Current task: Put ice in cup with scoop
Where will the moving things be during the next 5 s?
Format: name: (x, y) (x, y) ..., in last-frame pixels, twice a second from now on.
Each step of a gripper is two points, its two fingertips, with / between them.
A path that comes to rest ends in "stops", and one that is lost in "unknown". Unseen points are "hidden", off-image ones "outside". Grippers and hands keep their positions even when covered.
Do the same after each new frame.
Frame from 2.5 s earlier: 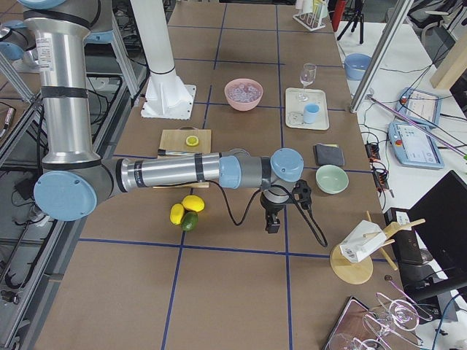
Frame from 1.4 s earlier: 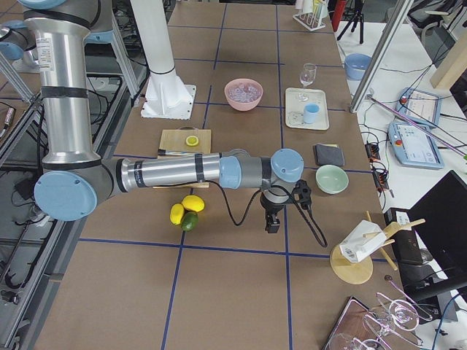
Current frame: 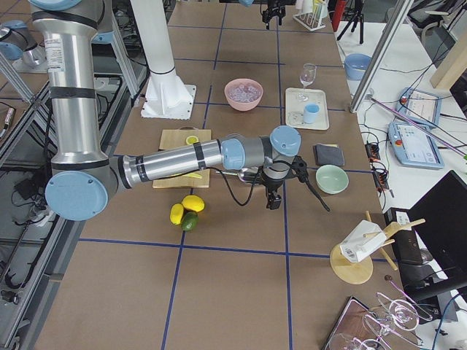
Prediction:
robot's left gripper: (279, 28)/(268, 32) (266, 58)/(251, 57) (260, 71)/(245, 70) (257, 78)/(242, 76) stops
robot's right gripper: (262, 185)/(269, 206) (260, 175)/(265, 196) (256, 161)/(260, 182) (250, 154)/(252, 173) (237, 152)/(238, 170) (230, 155)/(229, 171) (228, 162)/(227, 178) (227, 168)/(226, 182) (227, 169)/(227, 180) (228, 170)/(227, 180) (227, 171)/(227, 174)

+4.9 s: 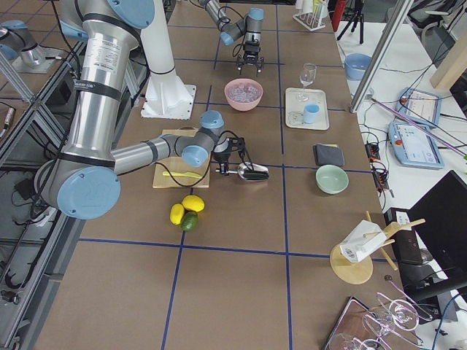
metal scoop: (249, 172) (248, 157) (247, 142) (246, 127) (244, 111) (242, 95) (239, 89) stops
robot's right gripper: (227, 171)/(227, 175) (226, 163)/(226, 167) (225, 150)/(226, 154) (229, 131)/(231, 134) (227, 110)/(230, 113) (226, 95)/(230, 96) (228, 91)/(232, 92) (231, 84)/(236, 85) (235, 81)/(239, 82) stops

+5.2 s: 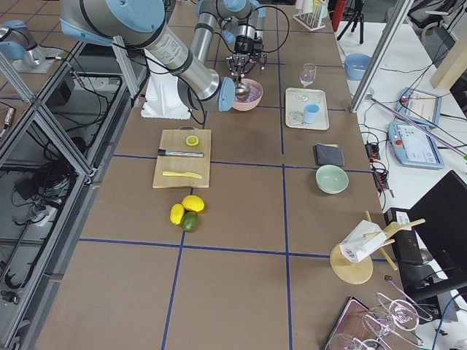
metal scoop: (241, 88) (240, 91) (240, 94) stops
robot's right gripper: (234, 83)/(238, 84) (234, 86)/(238, 87) (233, 90)/(237, 91) (231, 99)/(235, 100) (232, 104)/(236, 105) (234, 106)/(238, 107) (234, 106)/(238, 107) (231, 105)/(235, 107) (228, 105)/(232, 106) (230, 106)/(234, 107) (232, 108)/(236, 109)

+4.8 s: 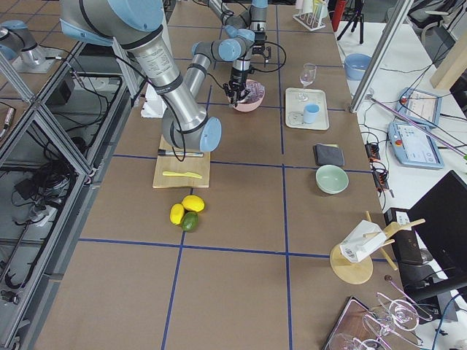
metal scoop: (239, 96) (239, 96) (238, 97) (238, 97) (238, 96) (239, 96) (239, 95) (240, 94) (241, 93) (242, 92) (249, 93)

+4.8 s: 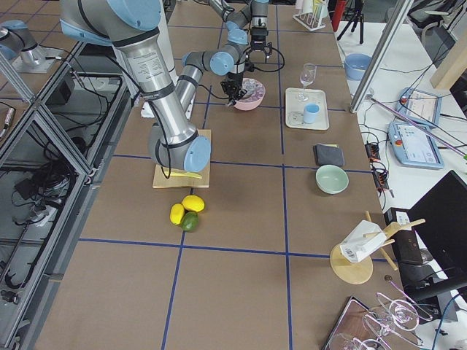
metal scoop: (243, 92) (257, 94) (270, 95) (280, 99) (290, 103) (299, 108) (301, 109) (301, 109) (301, 109) (303, 107) (304, 106)
robot's right gripper: (230, 103)/(234, 104) (237, 101)/(240, 103) (251, 104)/(253, 106) (264, 107)/(266, 110) (274, 112)/(277, 115) (283, 114)/(286, 117) (286, 114)/(289, 116) (287, 112)/(291, 114) (289, 111)/(292, 113) (291, 109)/(295, 111) (293, 107)/(297, 108)

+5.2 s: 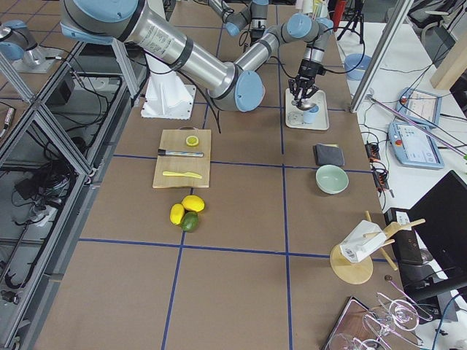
metal scoop: (304, 105) (301, 113) (298, 120) (290, 134) (277, 148) (264, 159) (254, 166) (248, 168) stops
robot's left gripper: (264, 66)/(249, 65) (264, 66)/(249, 65) (264, 66)/(249, 65) (267, 63)/(252, 63) (272, 59)/(257, 59) (278, 50)/(264, 52) (281, 43)/(268, 46) (280, 43)/(267, 45) (280, 43)/(267, 45) (281, 41)/(268, 44) (281, 24)/(270, 29)
robot's right gripper: (293, 106)/(298, 107) (292, 105)/(296, 106) (283, 117)/(286, 119) (270, 135)/(273, 138) (253, 153)/(254, 156) (242, 163)/(242, 167) (229, 167)/(229, 171) (225, 168)/(225, 171) (224, 167)/(224, 174) (226, 155)/(225, 171) (245, 160)/(241, 178)

